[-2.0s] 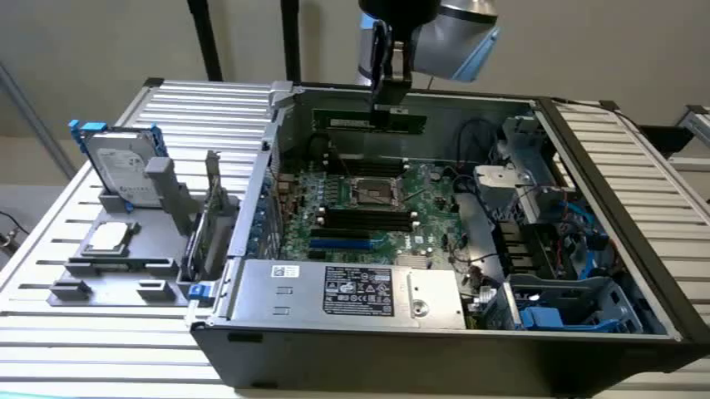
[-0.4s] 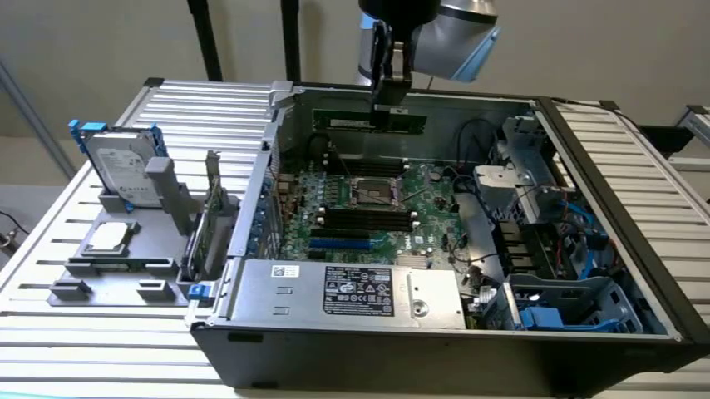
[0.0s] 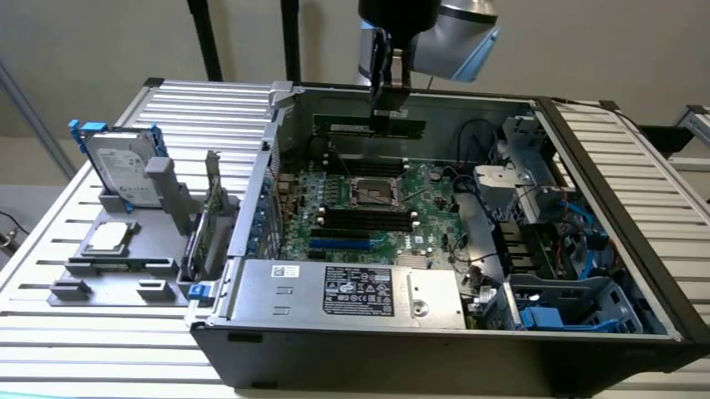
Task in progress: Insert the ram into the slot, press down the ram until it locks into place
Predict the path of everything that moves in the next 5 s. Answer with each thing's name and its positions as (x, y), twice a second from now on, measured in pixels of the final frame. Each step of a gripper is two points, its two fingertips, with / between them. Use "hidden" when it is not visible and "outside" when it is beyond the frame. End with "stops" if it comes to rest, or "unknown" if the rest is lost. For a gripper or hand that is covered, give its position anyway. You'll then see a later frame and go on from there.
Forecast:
green RAM module: (369, 126) (371, 132) (373, 138) (376, 144) (378, 149) (378, 154) (377, 160) (376, 165) (376, 171) (376, 176) (375, 181)
black robot gripper: (378, 129)/(379, 122) (380, 135)/(381, 129) (383, 142)/(384, 135) (386, 147)/(388, 141) (388, 152)/(389, 145) (388, 157)/(389, 151) (387, 163)/(388, 156) (386, 168)/(387, 162) (385, 174)/(386, 167) (385, 179)/(386, 172) (384, 184)/(385, 177)

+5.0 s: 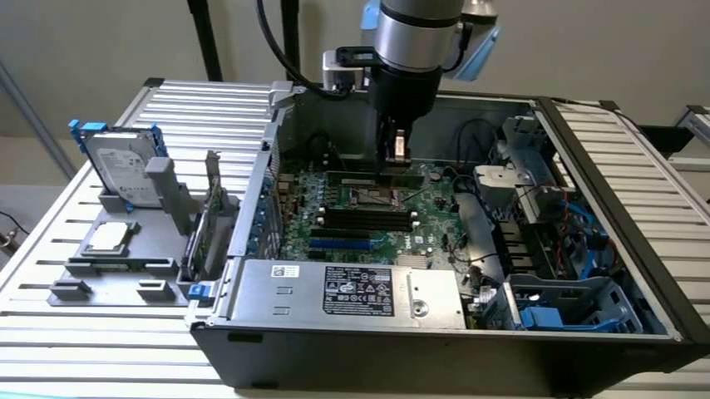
green RAM module: (375, 181) (374, 186) (374, 192) (373, 197) (372, 203) (372, 207) (371, 211) stops
black robot gripper: (384, 184)/(385, 177) (383, 190)/(384, 183) (383, 195)/(384, 188) (382, 201)/(383, 194) (381, 206)/(382, 199) (380, 211)/(382, 204) (380, 215)/(381, 208) stops

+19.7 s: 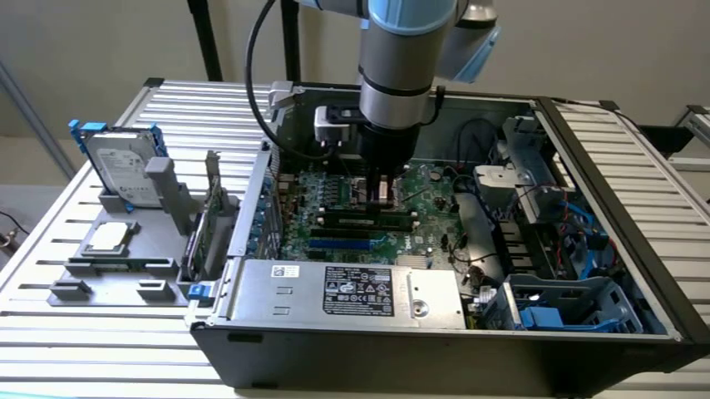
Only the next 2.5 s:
black robot gripper: (372, 215)/(373, 209) (372, 216)/(373, 210) (372, 215)/(373, 209) (372, 212)/(373, 206) (372, 206)/(374, 201) (374, 199)/(375, 194)

